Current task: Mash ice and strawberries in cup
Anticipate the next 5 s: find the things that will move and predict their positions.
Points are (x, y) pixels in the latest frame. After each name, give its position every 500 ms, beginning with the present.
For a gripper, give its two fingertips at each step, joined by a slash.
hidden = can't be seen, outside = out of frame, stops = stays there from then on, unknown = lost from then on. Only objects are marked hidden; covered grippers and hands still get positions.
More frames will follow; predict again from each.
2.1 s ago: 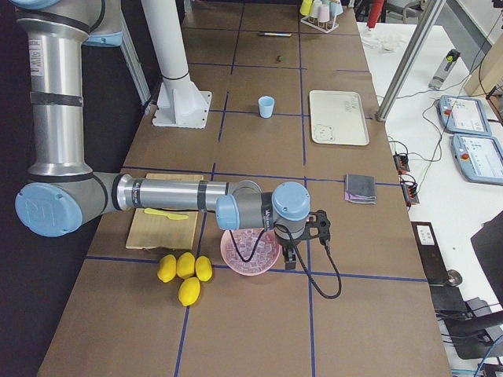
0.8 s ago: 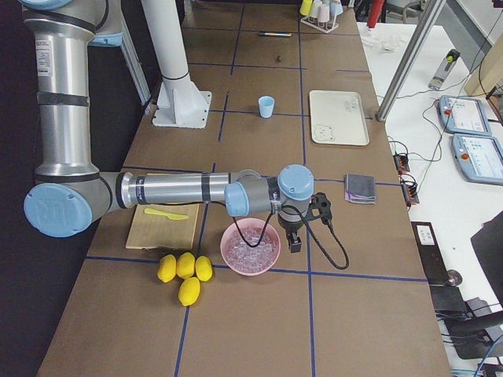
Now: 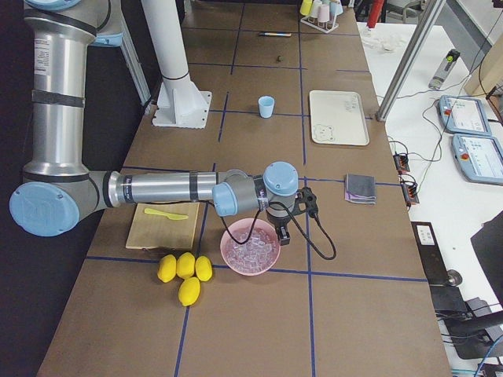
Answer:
clear ice cube: (263, 250) (263, 250) (263, 250) (263, 250) (263, 250) (263, 250) (263, 250) (263, 249) (275, 227) (287, 205) (294, 180)
robot's right gripper: (275, 218)/(281, 241) (268, 225)/(272, 240) (264, 226)/(268, 239) (259, 230)/(262, 243) (256, 232)/(259, 244) (254, 235)/(258, 247) (253, 236)/(256, 248) (253, 236)/(256, 248) (257, 236)/(258, 241) (266, 218)/(268, 223) (296, 169)/(297, 174)

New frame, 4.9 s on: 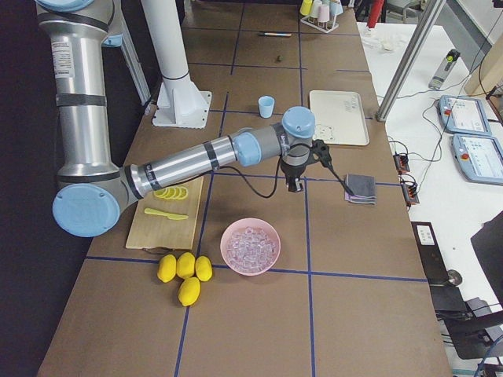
clear ice cube: (296, 189) (287, 152) (277, 115) (272, 97) (271, 97) (271, 97) (270, 97) hidden hidden hidden hidden
robot's right gripper: (289, 184)/(291, 189) (297, 128)/(298, 133) (278, 101)/(278, 105) (267, 94)/(268, 97) (267, 94)/(268, 97) (269, 94)/(269, 97) (270, 90)/(271, 99) (272, 85)/(274, 97) (283, 95)/(286, 108) (295, 137)/(303, 154) (285, 189)/(296, 209)

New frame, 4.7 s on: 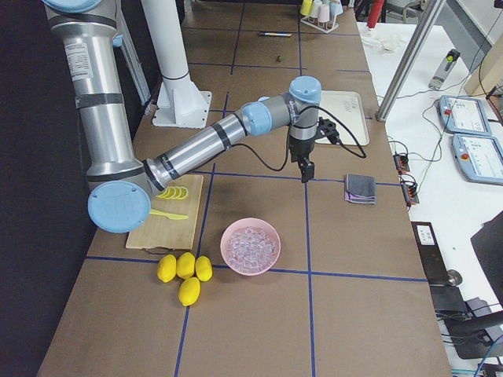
robot's right gripper: (294, 164)/(304, 183) (273, 212)/(286, 233) (265, 234)/(277, 254) (256, 244)/(266, 260) (252, 244)/(261, 258) (252, 247)/(259, 258) (252, 250)/(259, 260) stops

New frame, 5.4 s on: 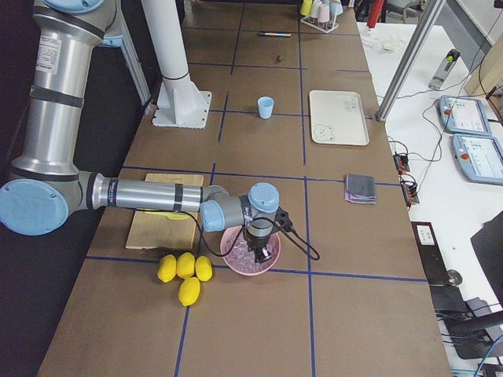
clear ice cube: (265, 258) (265, 256) (269, 245) (279, 209) (287, 160) (295, 112) (282, 96) (275, 96) (270, 97) hidden hidden
robot's right gripper: (251, 251)/(258, 261) (252, 253)/(256, 259) (257, 244)/(261, 251) (275, 206)/(280, 213) (300, 153)/(303, 160) (291, 109)/(293, 115) (280, 91)/(280, 95) (271, 93)/(271, 97) stops

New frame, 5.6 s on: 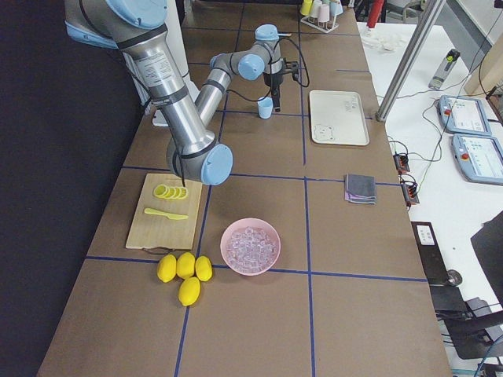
robot's right gripper: (277, 98)/(278, 111) (282, 122)/(285, 138) (271, 168)/(275, 187) (256, 210)/(261, 232) (250, 226)/(254, 247) (245, 235)/(250, 254) (244, 236)/(249, 253) (243, 237)/(247, 251) (241, 238)/(245, 252) (240, 239)/(244, 252) (241, 244)/(243, 250)

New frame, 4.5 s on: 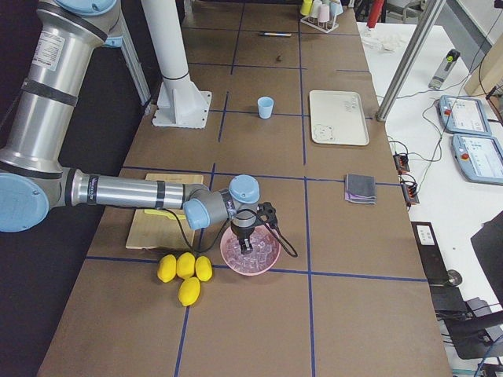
clear ice cube: (247, 251) (247, 251) (259, 229) (280, 191) (283, 152) (277, 113) (273, 101) (269, 101) (267, 101) hidden hidden
robot's left gripper: outside outside outside outside outside outside/(285, 0) outside/(285, 0) outside/(285, 0) outside/(285, 0) (288, 10)/(287, 16) (281, 36)/(281, 44)
robot's right gripper: (240, 239)/(244, 252) (241, 243)/(243, 250) (244, 233)/(246, 239) (268, 193)/(270, 199) (291, 130)/(292, 135) (277, 101)/(278, 105) (269, 98)/(269, 101) (267, 97)/(267, 101) (267, 92)/(267, 101) (280, 86)/(280, 99) (298, 107)/(301, 122)

